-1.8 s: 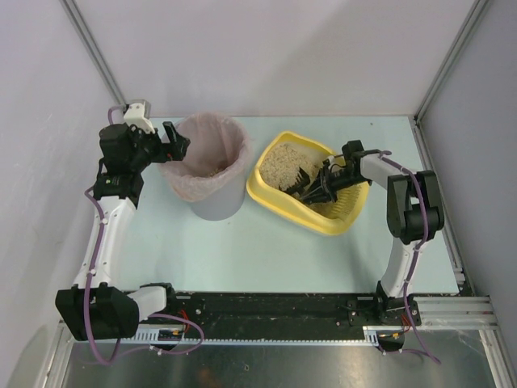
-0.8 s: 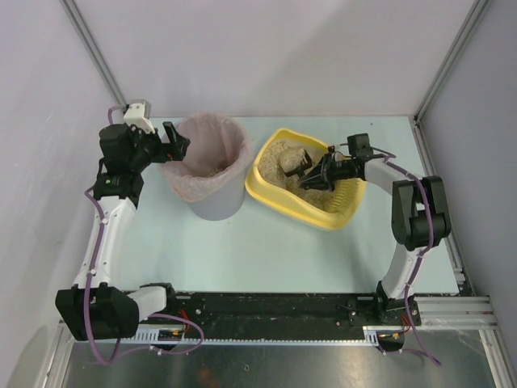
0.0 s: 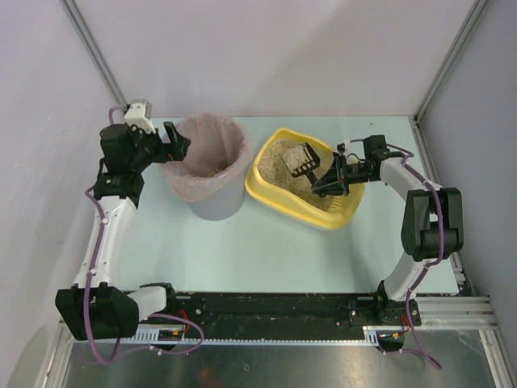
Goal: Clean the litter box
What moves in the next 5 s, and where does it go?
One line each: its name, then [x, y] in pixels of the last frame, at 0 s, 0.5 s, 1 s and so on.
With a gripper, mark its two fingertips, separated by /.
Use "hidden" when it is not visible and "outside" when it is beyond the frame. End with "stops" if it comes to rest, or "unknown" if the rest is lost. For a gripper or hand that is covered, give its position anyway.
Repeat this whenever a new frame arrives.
black slotted litter scoop: [305, 164] [307, 162] [307, 160] [307, 159] [309, 161] [311, 162] [313, 163] [317, 162] [320, 159] [320, 158] [309, 146]
beige litter clumps: [295, 157] [296, 154] [295, 152] [294, 151] [297, 153] [299, 155] [303, 157] [308, 158] [312, 155] [313, 154] [299, 144]
robot's left gripper: [162, 140]/[189, 140] [164, 140]/[191, 140] [164, 140]/[191, 140] [165, 140]/[191, 140] [165, 140]/[192, 140] [165, 140]/[191, 140] [164, 140]/[191, 140] [163, 141]/[190, 141] [161, 141]/[188, 140] [156, 141]/[183, 140] [160, 152]/[181, 151]
robot's right gripper: [312, 189]/[313, 190] [316, 190]/[316, 191] [313, 187]/[314, 188] [315, 187]/[315, 188] [318, 191]/[318, 192] [319, 189]/[319, 190] [319, 189]/[319, 190] [323, 188]/[323, 189] [323, 190]/[323, 192] [324, 191]/[324, 192] [316, 180]/[316, 180]

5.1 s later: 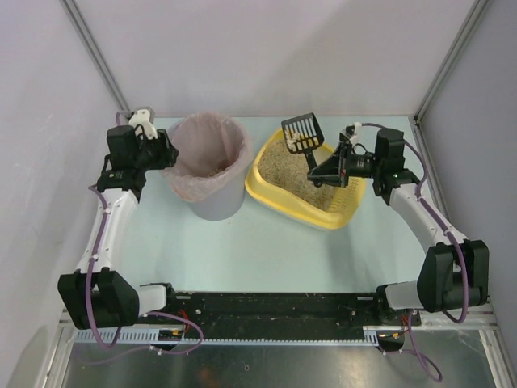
black slotted litter scoop: [305, 141] [280, 139] [255, 136] [234, 133] [217, 129] [224, 157] [230, 144] [265, 126] [316, 138] [316, 152] [305, 167]
beige litter clumps: [293, 141] [265, 153] [237, 165] [218, 173] [216, 174] [211, 175] [213, 174] stops
robot's left gripper: [165, 152]/[178, 151] [168, 150]/[176, 149] [173, 147]/[178, 147] [173, 147]/[178, 147] [173, 147]/[178, 147] [174, 146]/[179, 146] [173, 146]/[180, 146] [167, 152]/[193, 151] [160, 146]/[188, 145] stops
robot's right gripper: [308, 175]/[308, 176] [269, 159]/[269, 160] [254, 162]/[256, 162] [261, 171]/[262, 170] [263, 154]/[264, 153] [275, 178]/[276, 177] [266, 171]/[267, 169] [293, 158]/[294, 156] [330, 181]/[331, 180] [326, 194]/[327, 193] [320, 205]/[321, 205]

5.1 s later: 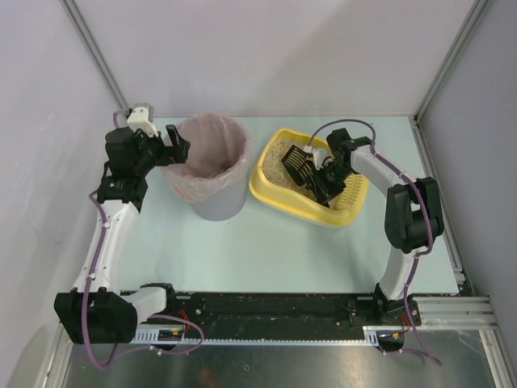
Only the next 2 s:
black slotted litter scoop: [303, 171] [310, 176] [317, 179] stops
robot's left gripper: [160, 143]/[187, 142] [160, 145]/[187, 144] [159, 145]/[186, 144] [155, 142]/[184, 142] [135, 135]/[169, 138]
robot's right gripper: [319, 205]/[321, 204] [318, 199]/[325, 195] [318, 175]/[326, 170] [350, 159]/[360, 159] [380, 142]/[392, 143]

